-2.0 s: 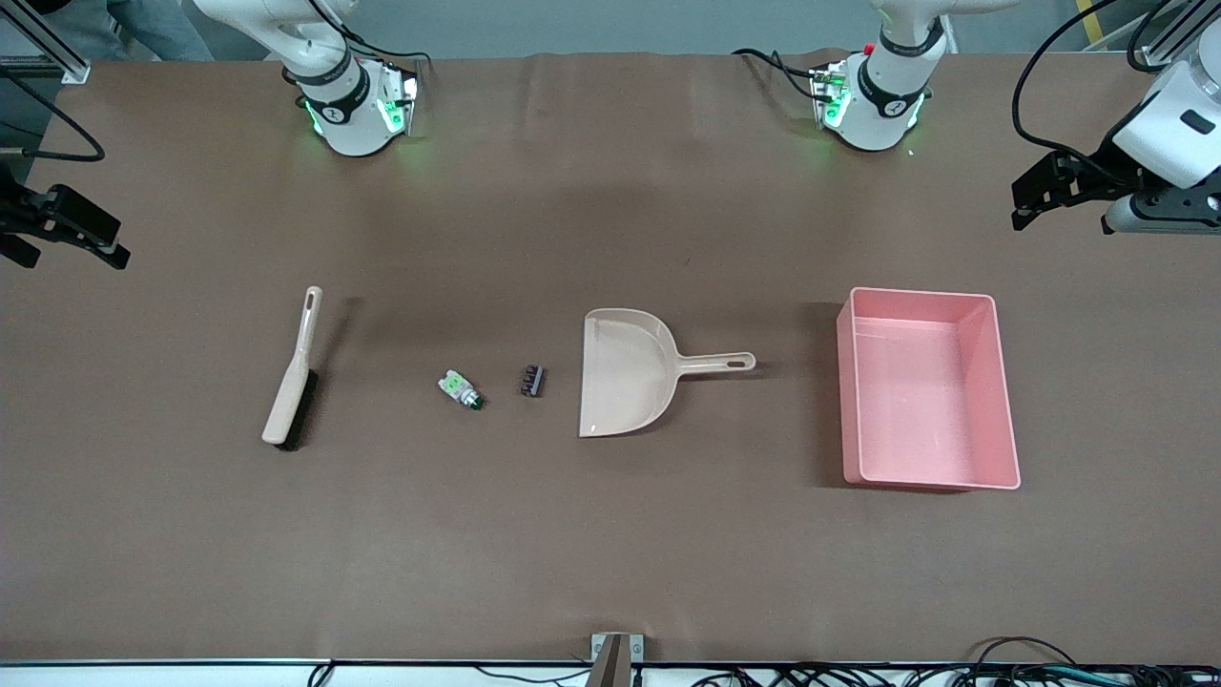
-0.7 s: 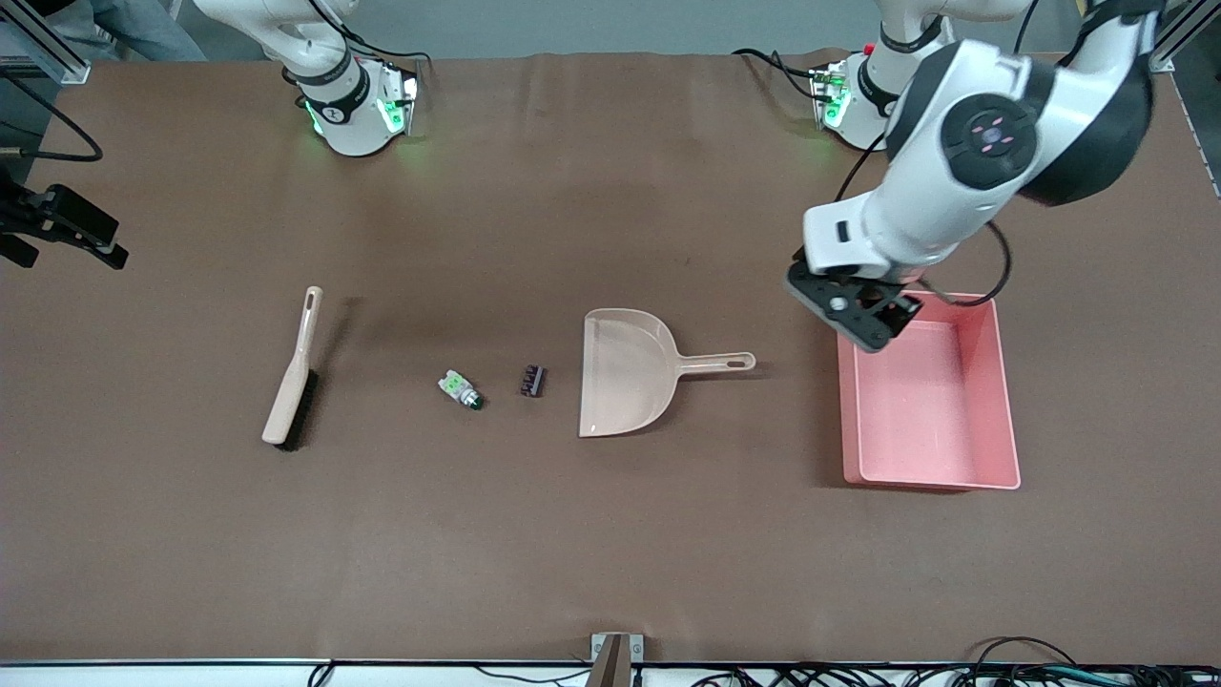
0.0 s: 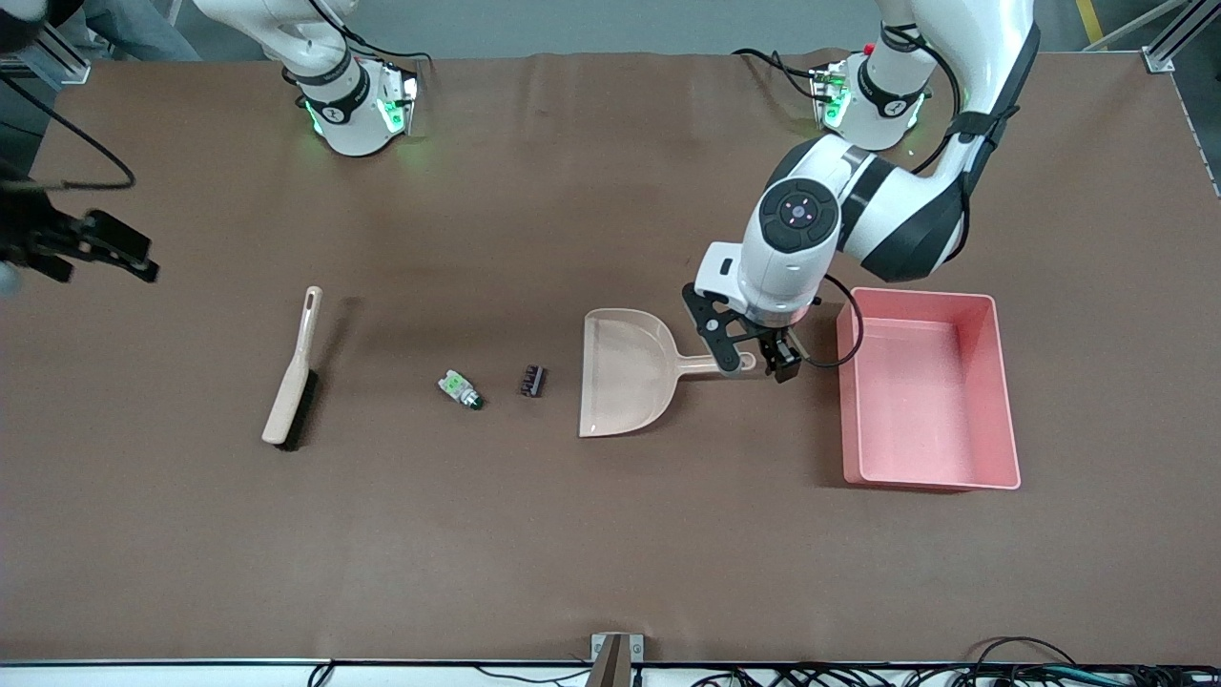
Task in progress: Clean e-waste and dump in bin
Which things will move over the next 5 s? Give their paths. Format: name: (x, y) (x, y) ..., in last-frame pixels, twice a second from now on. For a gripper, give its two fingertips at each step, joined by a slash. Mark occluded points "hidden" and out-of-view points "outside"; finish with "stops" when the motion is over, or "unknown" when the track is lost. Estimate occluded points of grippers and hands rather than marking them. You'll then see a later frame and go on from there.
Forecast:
beige hand brush: (294, 376) (294, 376) (294, 376) (294, 376) (294, 376) (294, 376) (297, 375) (339, 365) (391, 355) (430, 349) (461, 346)
robot's left gripper: (741, 320)/(770, 370) (734, 322)/(755, 374) (707, 329)/(722, 378) (698, 337)/(706, 381) (691, 336)/(697, 378) (692, 343)/(697, 382) (693, 349)/(698, 382) (695, 360)/(697, 383) (694, 364)/(696, 381) (690, 361)/(691, 378) (687, 355)/(687, 371)
robot's right gripper: (76, 276)/(154, 276) (134, 306)/(206, 305) (199, 349)/(259, 350) (235, 368)/(288, 370) (262, 380)/(310, 382) (277, 383)/(307, 385) (283, 384)/(304, 386) (326, 375)/(348, 375) (384, 362)/(406, 364) (415, 358)/(437, 361) (449, 355)/(470, 358)

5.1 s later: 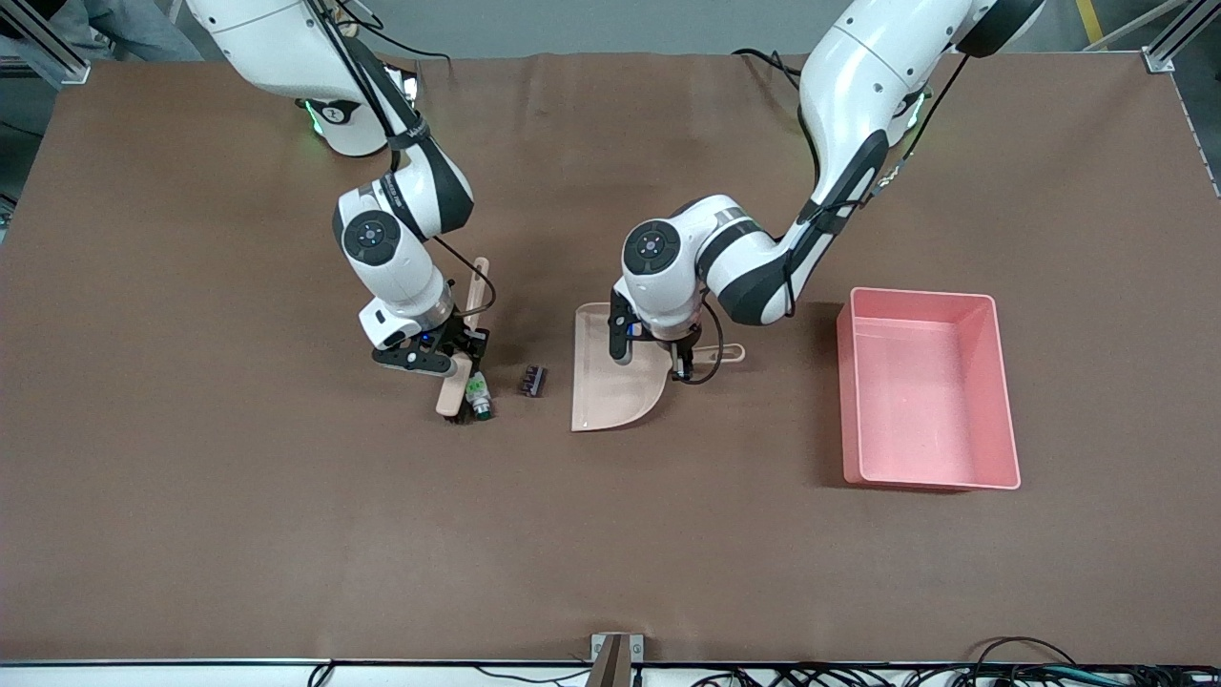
beige hand brush: (465, 345) (487, 349) (524, 346) (560, 342) (574, 337) (524, 344) (431, 355) (345, 363) (294, 362) stops
beige dustpan: (635, 365) (635, 367) (634, 368) (633, 368) (632, 368) (628, 378) (620, 402) (650, 429) (777, 452) (935, 444) (1004, 418)
green and white electronic component: (479, 395) (503, 395) (541, 393) (577, 394) (602, 391) (603, 400) (598, 424) (632, 450) (761, 470) (915, 460) (969, 436)
black cylindrical capacitor: (534, 380) (538, 380) (560, 383) (605, 383) (641, 381) (635, 389) (637, 411) (675, 433) (801, 447) (948, 439) (992, 422)
robot's left gripper: (686, 354)/(686, 370) (685, 355)/(686, 372) (684, 356)/(686, 373) (681, 355)/(683, 372) (680, 354)/(682, 371) (672, 360)/(675, 376) (664, 380)/(667, 396) (689, 403)/(695, 421) (847, 420)/(858, 441) (1032, 410)/(1044, 432) (1116, 389)/(1125, 411)
robot's right gripper: (454, 356)/(475, 359) (476, 359)/(498, 361) (513, 355)/(535, 356) (551, 351)/(573, 350) (576, 336)/(597, 334) (512, 362)/(534, 362) (418, 374)/(440, 375) (337, 371)/(360, 373) (277, 369)/(299, 370) (287, 363)/(309, 364) (263, 370)/(311, 370)

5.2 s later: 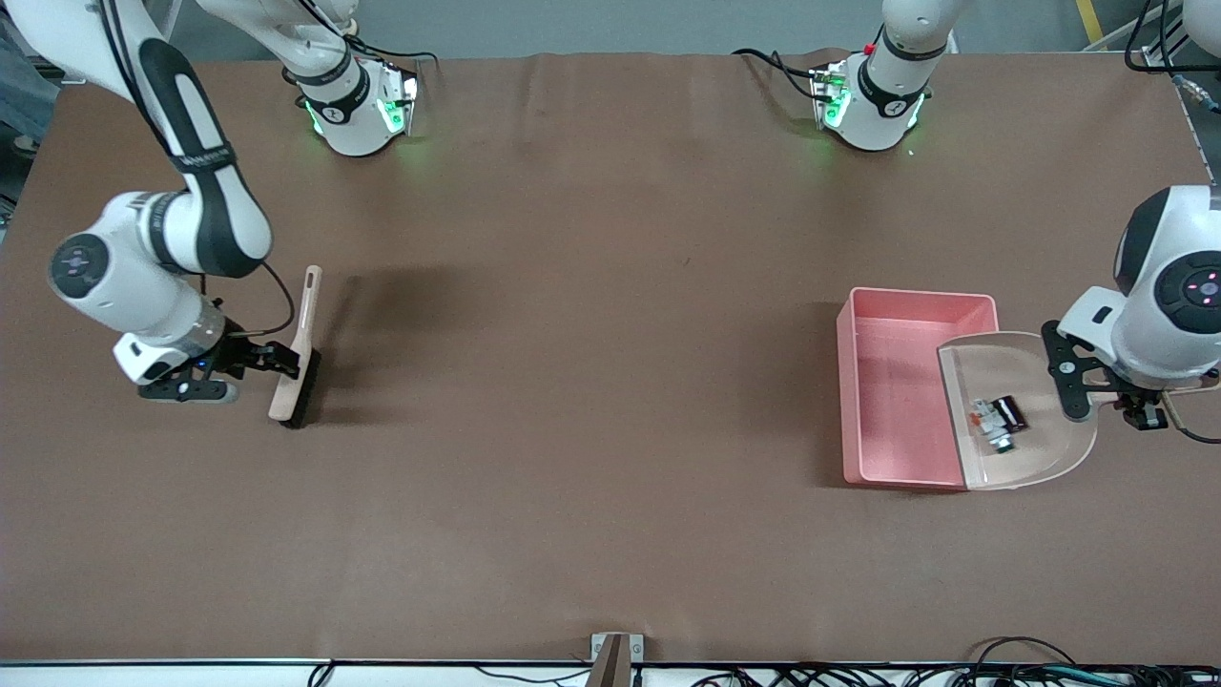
beige dustpan: (1034, 406) (1038, 393) (987, 404) (841, 399) (787, 396) (733, 394) (717, 394) stops
green and white electronic component: (992, 426) (884, 466) stops
black cylindrical capacitor: (1011, 414) (918, 439) stops
robot's left gripper: (1118, 383)/(1125, 405) (1129, 366)/(1135, 388) (1078, 384)/(1083, 407) (900, 378)/(904, 399) (809, 378)/(811, 397) (773, 372)/(776, 390) (773, 379)/(775, 397) (769, 374)/(775, 414) (805, 396)/(838, 449) (850, 388)/(922, 420) (972, 340)/(1058, 346)
robot's right gripper: (244, 374)/(295, 374) (161, 321)/(223, 319) (111, 248)/(182, 246) (45, 261)/(124, 262) (46, 282)/(125, 283) (68, 275)/(146, 273) (51, 275)/(130, 276) (56, 269)/(133, 269) (56, 267)/(134, 269) (49, 265)/(128, 269) (47, 262)/(126, 266)

